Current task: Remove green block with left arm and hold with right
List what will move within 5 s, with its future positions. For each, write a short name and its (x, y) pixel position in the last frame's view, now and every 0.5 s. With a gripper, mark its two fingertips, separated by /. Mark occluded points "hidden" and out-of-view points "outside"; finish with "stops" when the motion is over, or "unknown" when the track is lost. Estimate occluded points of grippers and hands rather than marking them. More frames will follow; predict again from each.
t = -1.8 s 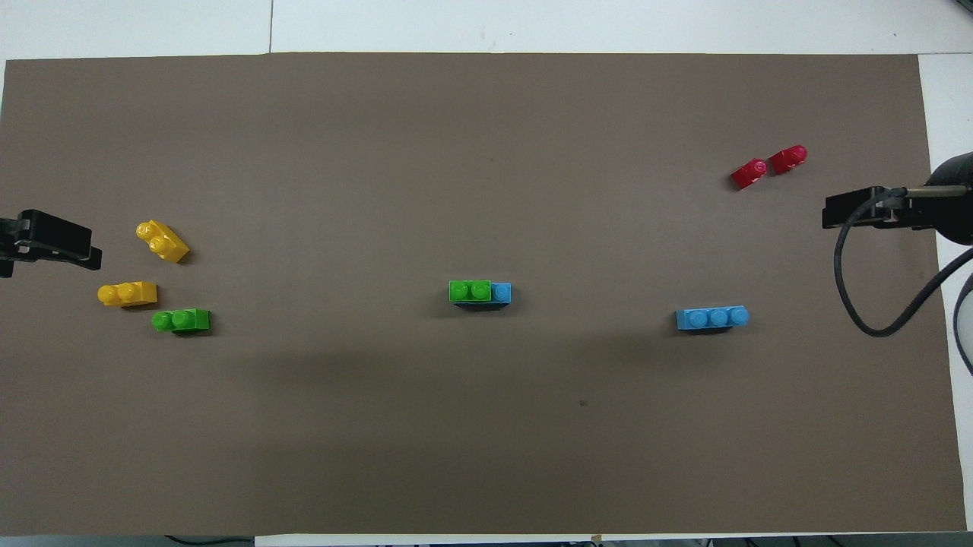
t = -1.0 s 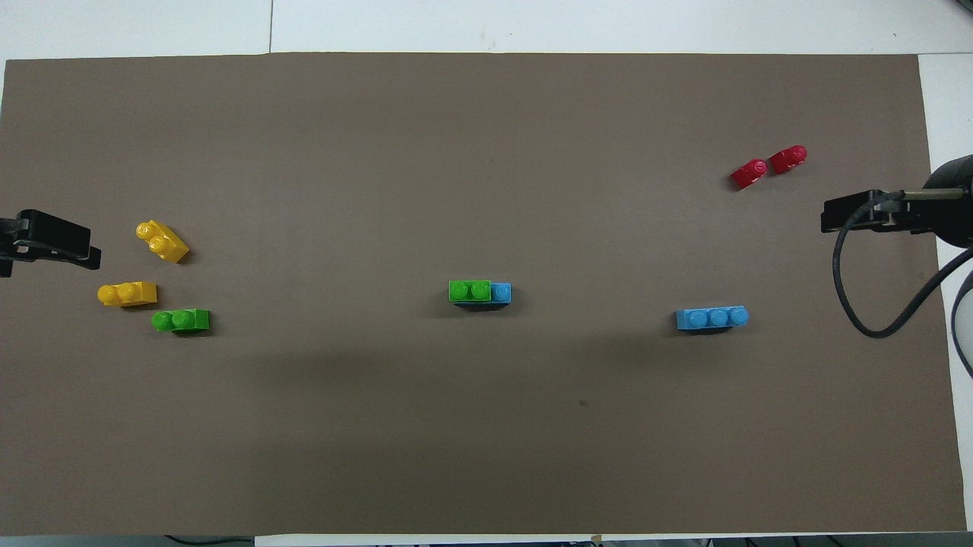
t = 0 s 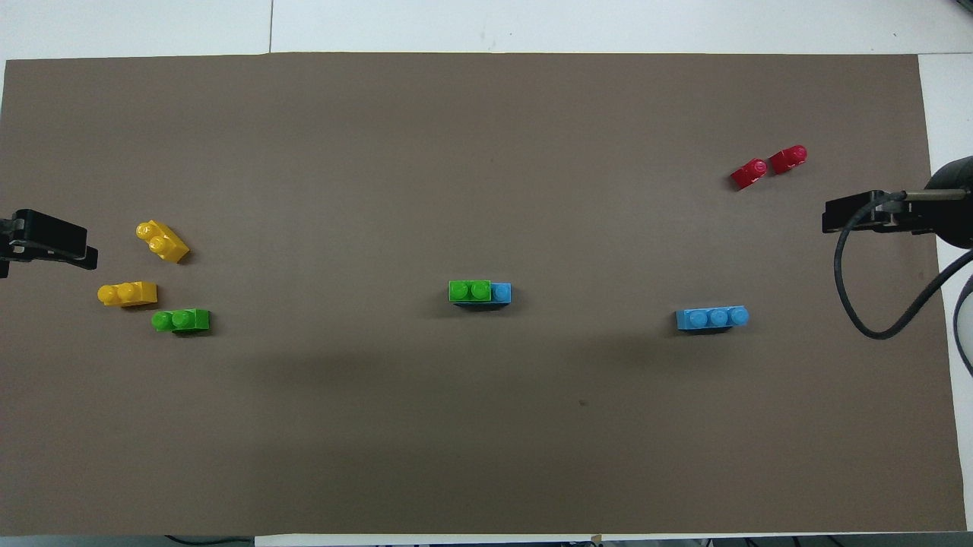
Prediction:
robot's left gripper: (87, 258)/(3, 267) (100, 252)/(16, 273) (181, 245)/(104, 290) (267, 242)/(237, 318) (321, 256)/(328, 332) (360, 262)/(375, 331) (403, 263)/(421, 324) (429, 269)/(445, 327) (438, 269)/(454, 325) (449, 274)/(465, 327) (452, 275)/(467, 328)
robot's right gripper: (914, 223)/(829, 222) (916, 225)/(832, 222) (862, 258)/(791, 222) (731, 289)/(698, 221) (632, 292)/(618, 225) (588, 292)/(580, 234) (549, 297)/(542, 239) (529, 295)/(525, 243) (513, 299)/(510, 248) (505, 300)/(504, 249) (492, 303)/(491, 252)

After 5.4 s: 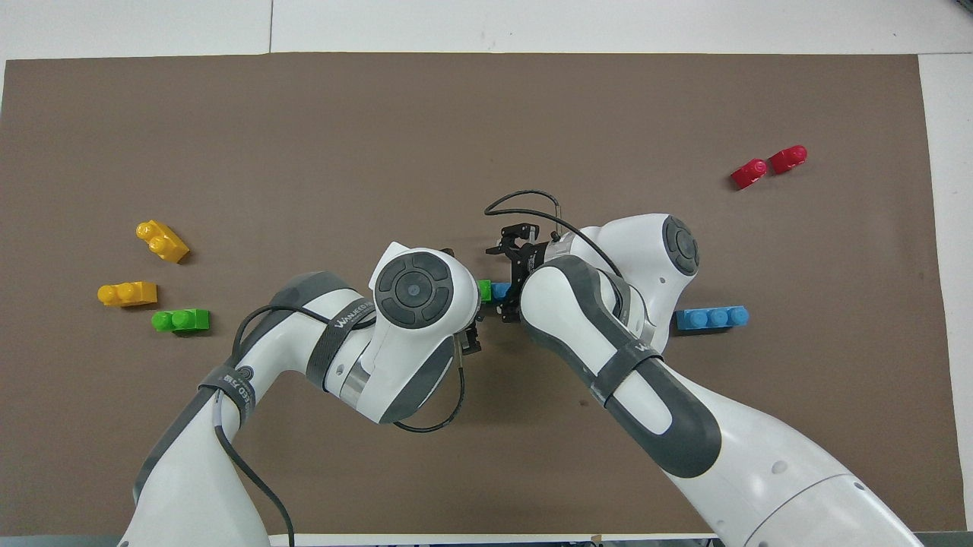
green block: (470, 290) (470, 288) (467, 281) (468, 283) (468, 283) (465, 281) (422, 280) (348, 276) (264, 272) (236, 295) (231, 292)
blue block: (480, 293) (480, 290) (477, 281) (479, 283) (479, 282) (479, 278) (484, 269) (563, 239) (663, 206) (694, 223) (700, 233)
robot's left gripper: (453, 275)/(469, 328) (454, 273)/(470, 326) (454, 270)/(470, 322) (455, 270)/(465, 302) (456, 272)/(462, 293) (455, 273)/(461, 293) (412, 271)/(418, 294) (341, 254)/(341, 277) (245, 262)/(237, 283) (232, 280)/(220, 298) (233, 275)/(220, 292)
robot's right gripper: (493, 302)/(492, 254) (493, 301)/(493, 261) (489, 291)/(490, 271) (490, 291)/(490, 271) (490, 291)/(490, 271) (492, 288)/(492, 268) (495, 280)/(495, 260) (596, 229)/(595, 207) (678, 221)/(678, 199) (702, 235)/(701, 214) (706, 246)/(705, 226)

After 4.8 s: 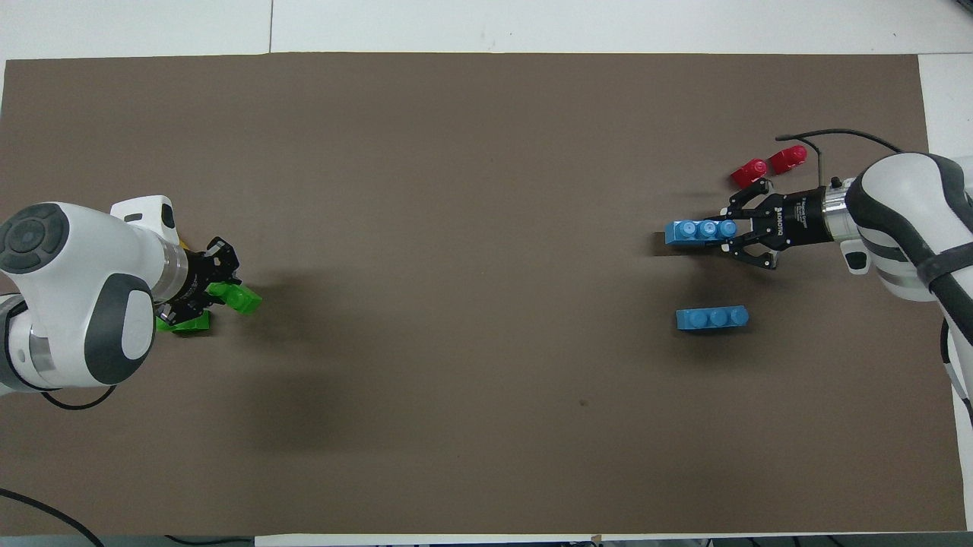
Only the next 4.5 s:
green block: (233, 296) (228, 284) (229, 278) stops
robot's left gripper: (233, 278)/(220, 295) (226, 265)/(216, 283) (228, 262)/(218, 280) (231, 261)/(220, 279) (234, 243)/(204, 285) (195, 205)/(159, 256) (169, 205)/(128, 260) (137, 254)/(69, 289) (93, 267)/(7, 271) (80, 257)/outside
robot's right gripper: (707, 243)/(706, 222) (707, 248)/(706, 228) (706, 250)/(705, 230) (711, 259)/(709, 212) (739, 259)/(735, 203) (798, 246)/(788, 180) (840, 255)/(797, 193) (906, 253)/(830, 232) (943, 245)/(855, 241) (949, 245)/(860, 241)

